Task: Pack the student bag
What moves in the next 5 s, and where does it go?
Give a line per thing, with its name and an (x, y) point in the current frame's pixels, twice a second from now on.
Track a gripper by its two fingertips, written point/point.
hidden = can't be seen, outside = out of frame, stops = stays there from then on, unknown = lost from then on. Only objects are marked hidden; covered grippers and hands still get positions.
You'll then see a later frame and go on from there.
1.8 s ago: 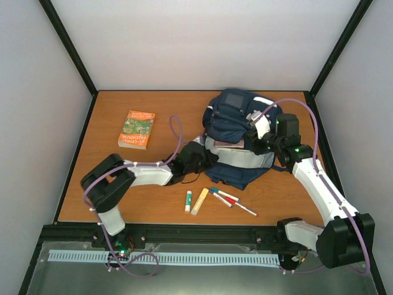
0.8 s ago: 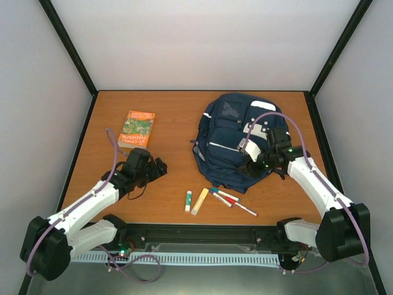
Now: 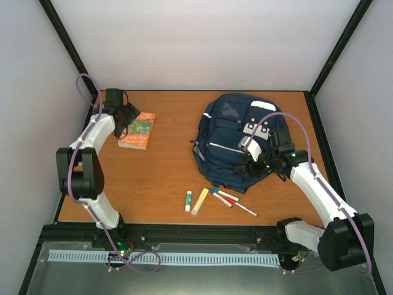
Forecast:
orange paperback book: (137, 130) (137, 130) (138, 131) (146, 134) (152, 143) (148, 150) (146, 150) (146, 150) (146, 150) (149, 164) (152, 174)
robot's left gripper: (119, 130)/(134, 114) (120, 116)/(136, 105) (126, 113)/(143, 106) (145, 115)/(157, 109) (178, 135)/(190, 132) (168, 156)/(182, 152) (154, 146)/(172, 140) (128, 128)/(145, 119) (128, 132)/(142, 125) (130, 151)/(144, 144) (131, 156)/(149, 147)

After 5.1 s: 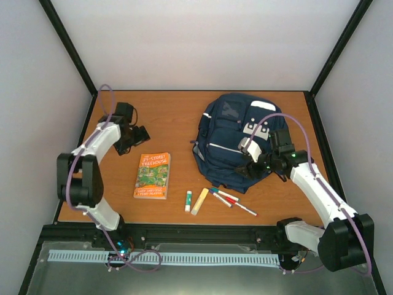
orange paperback book: (152, 176) (152, 176) (154, 175) (161, 174) (173, 172) stops
robot's left gripper: (126, 151)/(146, 140) (130, 167)/(147, 153) (135, 178)/(151, 164) (149, 179)/(164, 168) (155, 173)/(172, 165) (155, 144)/(173, 144) (130, 145)/(153, 140) (145, 174)/(160, 168) (152, 183)/(165, 174) (155, 179)/(168, 169) (158, 176)/(170, 165)
robot's right gripper: (235, 170)/(241, 159) (205, 149)/(210, 140) (172, 174)/(178, 169) (175, 172)/(182, 168) (183, 166)/(190, 162) (184, 165)/(192, 161) (185, 163)/(192, 159) (184, 167)/(191, 162) (182, 167)/(187, 164) stops

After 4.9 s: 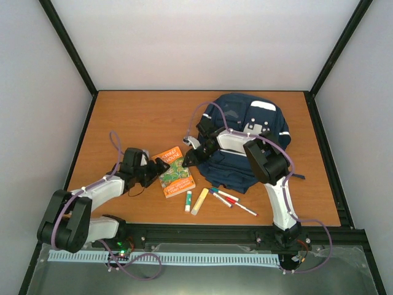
orange paperback book: (174, 172) (174, 172) (176, 167) (175, 167) (175, 167) (175, 169) (174, 168) (174, 159) (176, 137) (183, 121) (189, 119)
robot's left gripper: (157, 177)/(169, 166) (159, 176)/(169, 165) (161, 165)/(170, 155) (166, 165)/(174, 156) (167, 167)/(172, 160) (168, 173)/(173, 167) (169, 172)/(172, 168) (168, 165)/(171, 163) (169, 139)/(172, 137) (177, 125)/(179, 125) (184, 124)/(185, 124)
robot's right gripper: (183, 167)/(186, 166) (183, 167)/(186, 166) (183, 167)/(186, 166) (183, 167)/(186, 166) (183, 167)/(186, 166) (183, 167)/(186, 166) (183, 167)/(186, 166) (190, 153)/(197, 148) (230, 122)/(246, 112) (228, 134)/(238, 128) (210, 126)/(215, 117)

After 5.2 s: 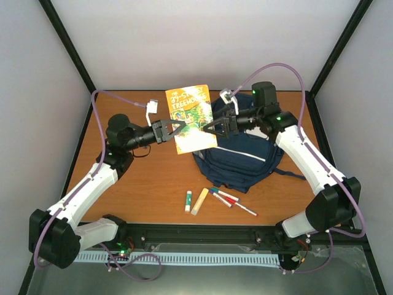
navy blue backpack: (240, 141) (240, 141) (240, 141) (240, 141) (240, 141) (240, 141) (238, 142) (216, 140) (209, 138) stops
orange paperback book: (192, 119) (191, 120) (202, 118) (251, 111) (255, 123) (259, 135) (260, 138) (260, 138) (262, 137) (271, 137) (280, 137)
robot's left gripper: (184, 124)/(185, 124) (184, 125)/(185, 125) (180, 125)/(186, 126) (174, 128)/(185, 125) (185, 122)/(196, 118) (199, 124)/(207, 119) (203, 123)/(203, 123) (174, 132)/(174, 132) (157, 140)/(166, 131) (188, 137)/(201, 137) (221, 163)/(230, 174)
robot's right gripper: (204, 129)/(207, 121) (205, 128)/(207, 123) (208, 121)/(209, 121) (268, 120)/(270, 120) (270, 142)/(273, 142) (269, 145)/(272, 144) (270, 144)/(272, 144) (270, 144)/(272, 143) (270, 144)/(272, 143) (280, 143)/(283, 143) (288, 144)/(291, 144)

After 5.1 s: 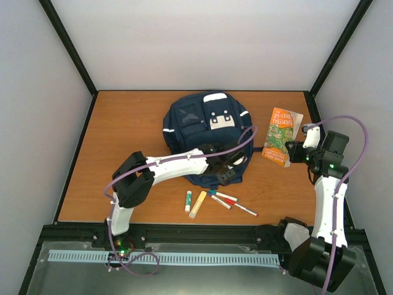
orange paperback book: (282, 137) (282, 137) (281, 137) (277, 136) (266, 141) (251, 162) (235, 168) (222, 160) (217, 155) (212, 149) (212, 149)
robot's left gripper: (220, 164)/(228, 175) (222, 163)/(227, 172) (224, 163)/(226, 167) (230, 152)/(231, 153) (223, 133)/(224, 134) (220, 132)/(222, 133) (216, 127)/(217, 128) (213, 123)/(214, 124) stops
robot's right gripper: (288, 144)/(291, 144) (288, 144)/(291, 144) (287, 144)/(290, 144) (284, 144)/(287, 144) (275, 141)/(277, 143) (261, 168)/(262, 170) (245, 169)/(246, 170) (232, 161)/(233, 162) (225, 154)/(226, 156) (222, 146)/(225, 149) (232, 148)/(238, 150)

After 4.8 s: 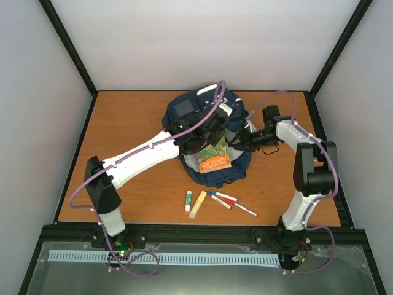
orange paperback book: (212, 149) (212, 149) (211, 149) (211, 149) (211, 149) (211, 148) (208, 144) (203, 135) (202, 134) (202, 134) hidden
robot's left gripper: (213, 123)/(215, 124) (208, 125)/(209, 126) (207, 126)/(208, 127) (206, 125)/(207, 126) (206, 125)/(207, 125) (205, 125)/(207, 125) (206, 125)/(207, 126) (207, 126)/(208, 126) (207, 126)/(208, 126) (214, 132)/(215, 133) (222, 153)/(225, 154)
robot's right gripper: (228, 145)/(234, 148) (236, 158)/(241, 157) (226, 161)/(226, 160) (217, 168)/(217, 168) (214, 169)/(214, 169) (215, 176)/(215, 176) (215, 167)/(215, 167) (211, 153)/(211, 153) (211, 154)/(212, 153) (223, 170)/(226, 161) (243, 155)/(253, 145)

